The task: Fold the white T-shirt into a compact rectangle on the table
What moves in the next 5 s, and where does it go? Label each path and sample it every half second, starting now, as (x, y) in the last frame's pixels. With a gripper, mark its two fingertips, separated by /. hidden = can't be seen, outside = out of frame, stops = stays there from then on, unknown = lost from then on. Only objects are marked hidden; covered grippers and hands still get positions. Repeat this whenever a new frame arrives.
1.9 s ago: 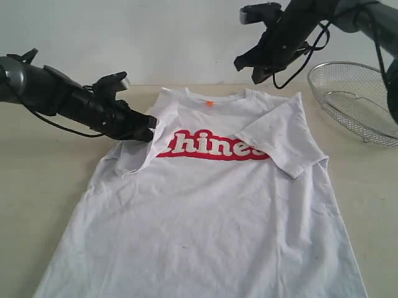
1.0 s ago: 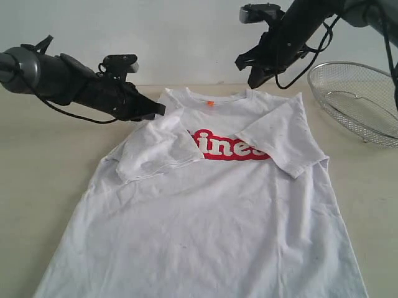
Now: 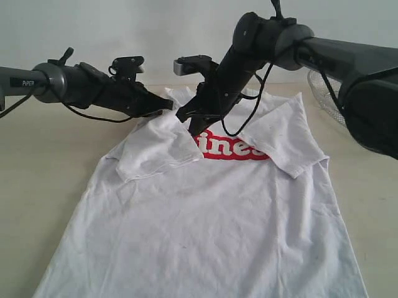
white T-shirt: (208, 205) (208, 205) (205, 204) (201, 202) (199, 201) stops
robot's left gripper: (161, 110)/(162, 110) (143, 103)/(144, 103) (172, 114)/(173, 114) (154, 111)/(156, 111) (119, 84)/(120, 85) (70, 168)/(72, 168) (37, 232)/(39, 232) (34, 234)/(36, 234) stops
robot's right gripper: (191, 133)/(191, 133) (189, 148)/(189, 147) (185, 150)/(185, 150) (183, 148)/(183, 148) (256, 86)/(256, 86) (329, 179)/(329, 179) outside outside outside outside outside

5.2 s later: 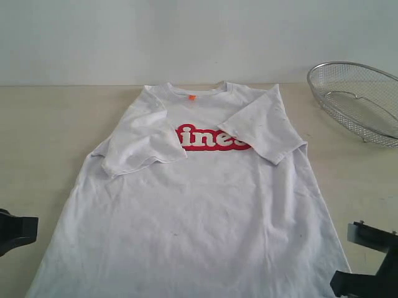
white T-shirt: (196, 201) (196, 201) (193, 199) (183, 182) (193, 164) (200, 147) stops
robot's left gripper: (32, 232)/(34, 232) (32, 232)/(34, 232) (32, 232)/(34, 232) (30, 229)/(32, 229) (30, 192)/(33, 192) (38, 175)/(41, 175) (45, 181)/(47, 181) (46, 183)/(49, 183) (101, 204)/(103, 204) (112, 199)/(136, 191) (130, 196)/(150, 186)
robot's right gripper: outside outside outside (309, 155)/(309, 155) (278, 85)/(278, 85) (266, 69)/(266, 69) (270, 89)/(272, 89) (262, 73)/(281, 79) (275, 76)/(275, 76) (275, 76)/(275, 76) (270, 74)/(270, 74)

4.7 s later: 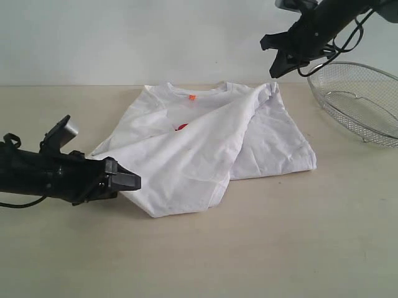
white T-shirt: (198, 145) (200, 145) (200, 140) (199, 136) (198, 135) (198, 135) (188, 134) (182, 133) stops
robot's left gripper: (118, 191)/(140, 183) (162, 201)/(180, 193) (170, 160)/(171, 159) (141, 118)/(142, 117) (129, 112)/(131, 111) (121, 115)/(143, 105) (91, 60)/(104, 56) (111, 129)/(131, 119) (118, 110)/(135, 95) (98, 125)/(115, 110) (87, 103)/(103, 89)
robot's right gripper: (272, 75)/(272, 75) (270, 74)/(270, 74) (270, 68)/(270, 68) (271, 68)/(271, 68) (271, 68)/(271, 68) (271, 68)/(271, 68) (289, 55)/(289, 55) (282, 83)/(282, 83) (259, 88)/(259, 88) (260, 95)/(260, 95) (268, 116)/(271, 114)

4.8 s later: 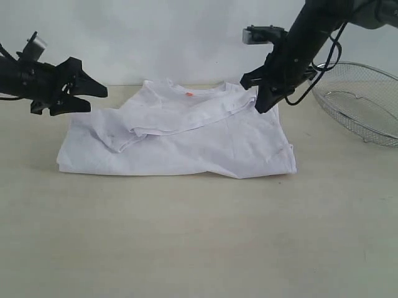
white T-shirt: (182, 133) (182, 133) (182, 133) (184, 134) (199, 135) (199, 135) (199, 135) (201, 141) (201, 173) (200, 199) (199, 199)
robot's left gripper: (92, 107)/(108, 92) (80, 101)/(96, 87) (81, 102)/(97, 88) (81, 102)/(97, 88) (87, 102)/(93, 97) (104, 121)/(106, 120) (115, 156)/(117, 155) (110, 170)/(112, 170) (102, 209)/(104, 208) (78, 236)/(80, 236) (81, 204)/(83, 203)
robot's right gripper: (259, 110)/(259, 110) (275, 124)/(289, 120) (267, 128)/(279, 125) (275, 137)/(276, 137) (294, 135)/(294, 135) (285, 122)/(290, 121) (278, 150)/(278, 150) (285, 173)/(285, 173) (296, 209)/(296, 209) (288, 237)/(288, 237) (258, 203)/(258, 203)

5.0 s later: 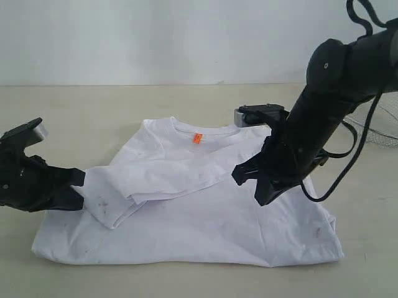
robot's left gripper: (81, 204)/(83, 203) (82, 209)/(84, 208) (82, 133)/(84, 132) (103, 184)/(105, 184) (87, 235)/(89, 235) (85, 240)/(87, 239) (85, 241)/(87, 241) (85, 216)/(87, 216) (91, 165)/(96, 166) (83, 147)/(105, 171) (86, 161)/(104, 188)
robot's right gripper: (258, 203)/(258, 203) (255, 213)/(255, 213) (255, 213)/(255, 213) (217, 214)/(217, 214) (158, 194)/(158, 194) (145, 186)/(145, 186) (181, 129)/(181, 129) (237, 124)/(237, 124) (243, 148)/(243, 148) (242, 146)/(242, 146) (240, 143)/(240, 143)

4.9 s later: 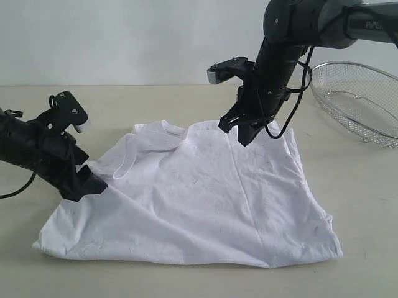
robot's left gripper: (87, 160)/(104, 187) (92, 142)/(112, 162) (103, 151)/(118, 167) (112, 159)/(115, 162) (105, 117)/(107, 118) (100, 129)/(110, 133) (80, 105)/(108, 109) (111, 79)/(113, 79) (114, 186)/(116, 186) (120, 188)/(122, 188) (120, 188)/(122, 188)
robot's right gripper: (241, 144)/(241, 144) (239, 143)/(239, 143) (239, 144)/(239, 144) (239, 144)/(239, 144) (241, 148)/(241, 148) (242, 149)/(242, 149) (245, 146)/(245, 146) (308, 126)/(308, 126) (265, 122)/(282, 122) (260, 130)/(280, 131) (262, 135)/(262, 135)

